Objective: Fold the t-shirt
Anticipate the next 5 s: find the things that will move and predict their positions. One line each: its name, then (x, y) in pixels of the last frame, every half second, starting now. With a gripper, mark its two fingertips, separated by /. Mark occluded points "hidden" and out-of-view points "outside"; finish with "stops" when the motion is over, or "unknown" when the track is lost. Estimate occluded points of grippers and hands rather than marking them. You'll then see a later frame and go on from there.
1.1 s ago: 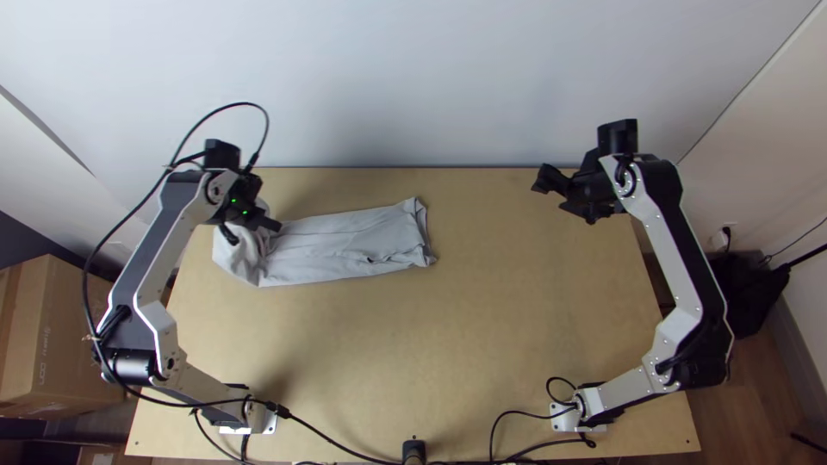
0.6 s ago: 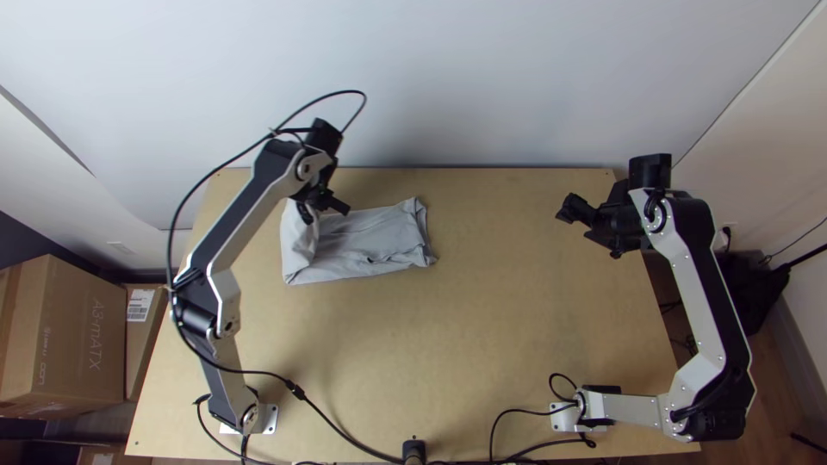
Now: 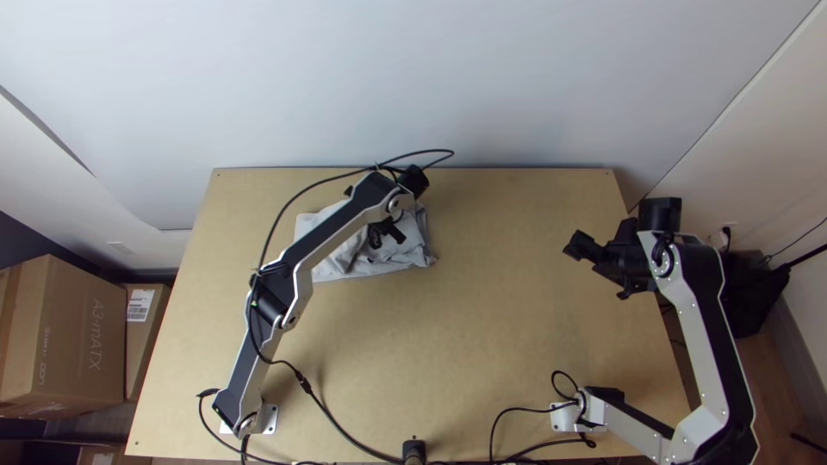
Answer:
light grey t-shirt: (364, 240) (372, 242) (372, 242) (372, 242) (372, 242) (372, 242) (373, 242) (373, 242) (384, 239) (435, 226) (486, 212)
robot's left gripper: (355, 208)/(382, 233) (423, 204)/(449, 228) (379, 158)/(417, 183) (264, 148)/(316, 166) (191, 160)/(249, 170) (188, 158)/(245, 165) (194, 155)/(250, 163) (181, 156)/(237, 163) (157, 160)/(215, 164) (141, 165)/(200, 167) (148, 169)/(206, 173)
robot's right gripper: (563, 247)/(595, 266) (558, 276)/(590, 293) (511, 250)/(544, 262) (427, 215)/(462, 218) (371, 223)/(405, 219) (415, 250)/(448, 244) (427, 222)/(461, 225) (418, 209)/(446, 218) (410, 217)/(436, 222) (399, 225)/(424, 228) (474, 207)/(496, 216)

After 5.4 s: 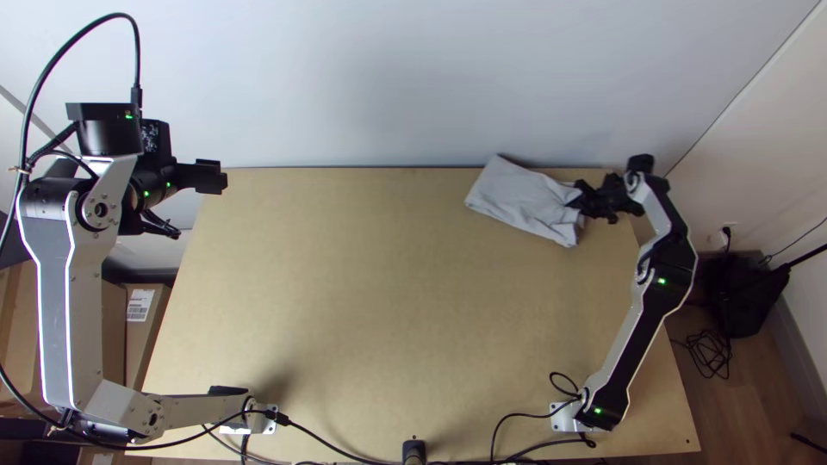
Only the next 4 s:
light grey t-shirt: (527, 201) (545, 203) (563, 204) (570, 204) stops
robot's left gripper: (160, 163)/(217, 168) (169, 161)/(226, 167) (151, 142)/(211, 145) (114, 169)/(180, 167) (109, 251)/(173, 244) (159, 277)/(213, 271) (203, 285)/(248, 280) (212, 288)/(255, 284) (212, 288)/(254, 284)
robot's right gripper: (562, 197)/(581, 215) (610, 206)/(631, 225) (669, 143)/(714, 151) (631, 128)/(704, 118) (699, 262)/(778, 247) (631, 277)/(698, 267) (550, 276)/(596, 266) (552, 286)/(594, 282) (574, 283)/(617, 286)

